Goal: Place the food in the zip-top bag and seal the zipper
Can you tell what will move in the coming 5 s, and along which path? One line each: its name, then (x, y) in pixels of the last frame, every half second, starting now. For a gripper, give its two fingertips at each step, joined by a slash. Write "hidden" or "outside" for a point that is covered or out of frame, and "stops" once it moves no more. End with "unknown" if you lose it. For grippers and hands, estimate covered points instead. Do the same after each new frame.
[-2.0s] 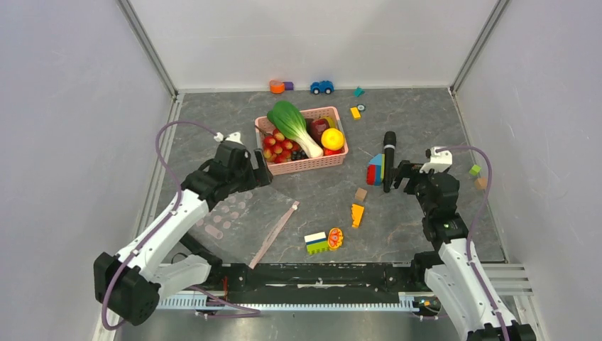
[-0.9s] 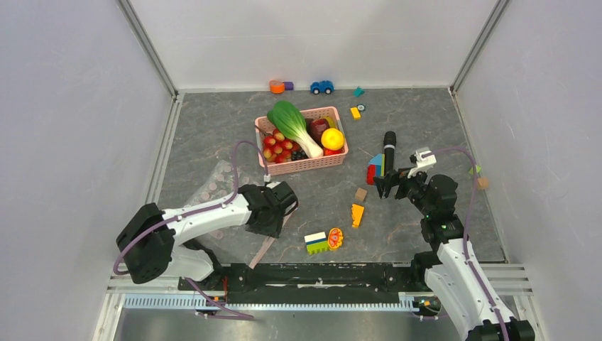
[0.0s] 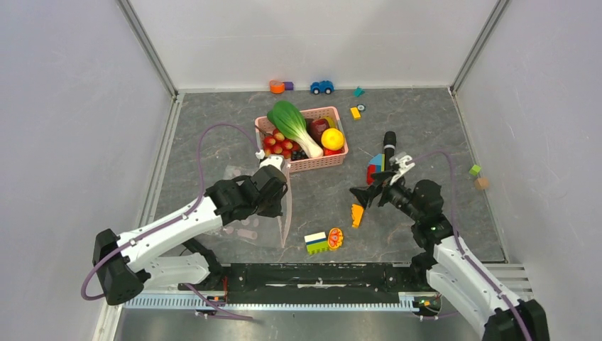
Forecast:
clear zip-top bag: (254, 207) (256, 204) (258, 200) (258, 189) (259, 192) (252, 186) (244, 186) (244, 181) stops
yellow lemon: (332, 139) (332, 139) (332, 139) (332, 139) (332, 139) (332, 139) (332, 139) (332, 139) (332, 139) (328, 137) (299, 156)
left gripper: (285, 196)/(282, 199) (287, 196)/(284, 199) (280, 198)/(277, 200) (262, 194)/(259, 197) (263, 194)/(260, 197) (263, 185)/(261, 188) (259, 170)/(256, 173) stops
right gripper: (350, 189)/(366, 207) (301, 195)/(318, 215) (287, 195)/(299, 213) (299, 188)/(306, 205) (294, 187)/(308, 204) (291, 176)/(309, 192) (321, 143)/(332, 160) (322, 135)/(330, 152) (323, 135)/(330, 152) (324, 129)/(327, 149) (306, 145)/(296, 166)

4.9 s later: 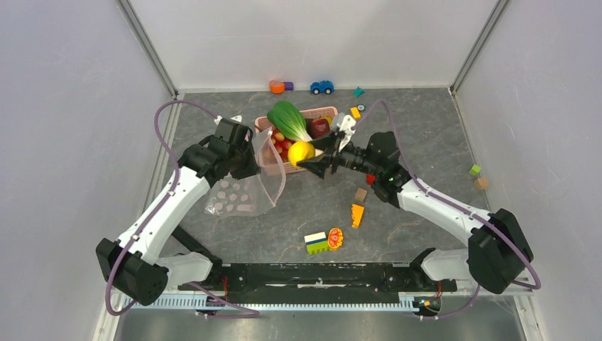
clear zip-top bag: (246, 179) (250, 182) (253, 184) (256, 186) (256, 186) (252, 184) (246, 182) (245, 181) (247, 182) (249, 182) (252, 183)
yellow lemon: (301, 154) (280, 176) (272, 185) (264, 193) (257, 197) (253, 197) (249, 195) (247, 193) (249, 194) stops
left gripper: (261, 169)/(258, 171) (265, 170)/(262, 173) (267, 170)/(264, 173) (268, 169)/(265, 172) (265, 168)/(262, 171) (256, 166)/(253, 169) (249, 164)/(246, 167) (248, 163)/(245, 166) (250, 164)/(247, 167) (253, 164)/(250, 167) (257, 165)/(254, 168)
right gripper: (309, 143)/(298, 164) (286, 164)/(278, 186) (281, 168)/(284, 187) (276, 173)/(291, 188) (285, 162)/(303, 177) (304, 136)/(316, 153) (284, 113)/(297, 134) (270, 116)/(285, 134) (282, 113)/(294, 129) (295, 107)/(305, 125) (300, 110)/(310, 124)

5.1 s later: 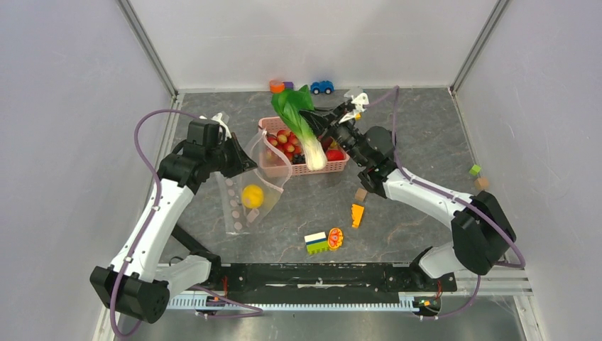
yellow lemon: (252, 196) (255, 196) (255, 196) (244, 195) (241, 192) (241, 192) (241, 192) (236, 200) (232, 206) (225, 204) (227, 204)
green and white bok choy: (299, 123) (274, 129) (268, 144) (278, 162) (284, 176) (280, 183) (267, 169) (257, 174) (249, 178) (254, 186) (260, 186)
right gripper: (301, 111)/(310, 123) (278, 119)/(287, 131) (271, 134)/(280, 147) (281, 160)/(290, 171) (289, 181)/(298, 181) (291, 183)/(297, 180) (277, 173)/(285, 174) (269, 174)/(275, 182) (261, 171)/(265, 184) (267, 177)/(271, 196) (286, 175)/(291, 194)

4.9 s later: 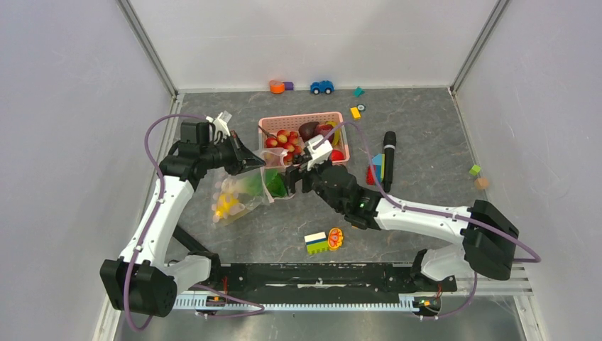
clear zip-top bag: (249, 187) (250, 185) (253, 181) (258, 172) (249, 170) (220, 162) (228, 173) (236, 183) stops
yellow lemon: (227, 204) (227, 204) (233, 204) (254, 206) (254, 205) (202, 194) (203, 196) stops
green and white bok choy: (260, 186) (260, 186) (261, 185) (262, 185) (257, 185) (219, 176) (227, 186) (234, 194) stops
left gripper: (266, 162)/(264, 165) (266, 162)/(264, 165) (262, 161)/(256, 167) (245, 150)/(241, 155) (224, 151)/(221, 155) (217, 134)/(213, 137) (231, 150)/(227, 154) (244, 164)/(240, 168) (245, 165)/(242, 169) (247, 166)/(244, 169) (250, 167)/(246, 170)
right gripper: (286, 173)/(291, 193) (287, 187)/(297, 200) (284, 178)/(290, 184) (270, 163)/(275, 169) (267, 162)/(282, 182) (290, 151)/(312, 170) (299, 135)/(314, 155) (306, 121)/(316, 142) (301, 126)/(312, 144) (307, 126)/(317, 146) (321, 132)/(327, 149)

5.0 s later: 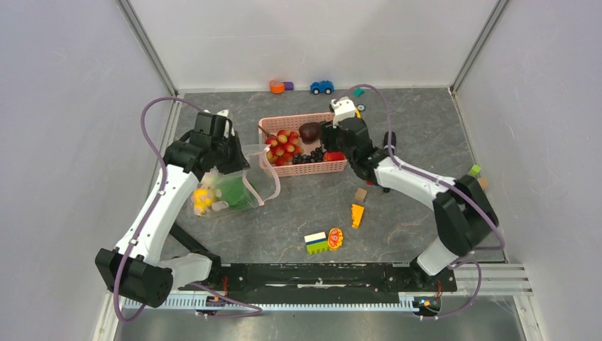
clear zip-top bag: (237, 183) (238, 183) (239, 183) (240, 185) (245, 187) (246, 187) (246, 187) (245, 187) (254, 177) (257, 176) (251, 178)
yellow lemon: (204, 199) (204, 199) (205, 199) (210, 200) (216, 201) (215, 201) (214, 201) (213, 201) (248, 210) (270, 219) (251, 212)
green and white bok choy: (234, 194) (234, 194) (235, 194) (239, 195) (244, 197) (243, 197) (242, 196) (240, 195) (256, 196) (268, 200) (259, 197)
dark red apple: hidden (313, 162) (296, 172) (282, 178) (271, 180) (269, 186) (267, 186) (265, 186) (257, 175) (250, 173) (243, 170)
left gripper: (250, 167)/(246, 170) (251, 167)/(247, 170) (254, 168)/(250, 170) (259, 169)/(255, 172) (264, 170)/(261, 172) (265, 170)/(261, 172) (261, 169)/(258, 172) (259, 169)/(255, 172) (245, 160)/(242, 163) (229, 155)/(226, 159) (223, 154)/(221, 158)
right gripper: (322, 132)/(327, 149) (318, 148)/(311, 168) (304, 160)/(290, 183) (290, 165)/(276, 189) (276, 169)/(267, 190) (276, 167)/(269, 192) (280, 176)/(293, 192) (287, 191)/(291, 195) (271, 167)/(275, 170) (269, 161)/(273, 164) (275, 162)/(284, 168)

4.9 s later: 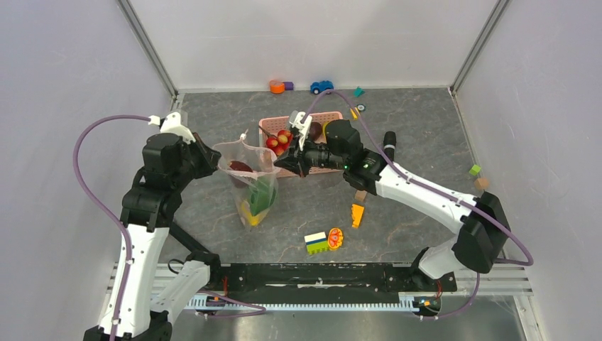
bunch of red lychees: (282, 146) (282, 146) (282, 146) (282, 147) (281, 149) (281, 148) (280, 148) (280, 146) (287, 133) (297, 120) (301, 120)
right gripper: (274, 162)/(277, 166) (280, 163)/(303, 175) (302, 135)/(319, 149) (286, 133)/(301, 152) (268, 138)/(283, 155) (267, 139)/(281, 154) (270, 139)/(281, 152) (276, 139)/(285, 151) (287, 131)/(296, 143) (299, 122)/(308, 137) (306, 120)/(309, 136)

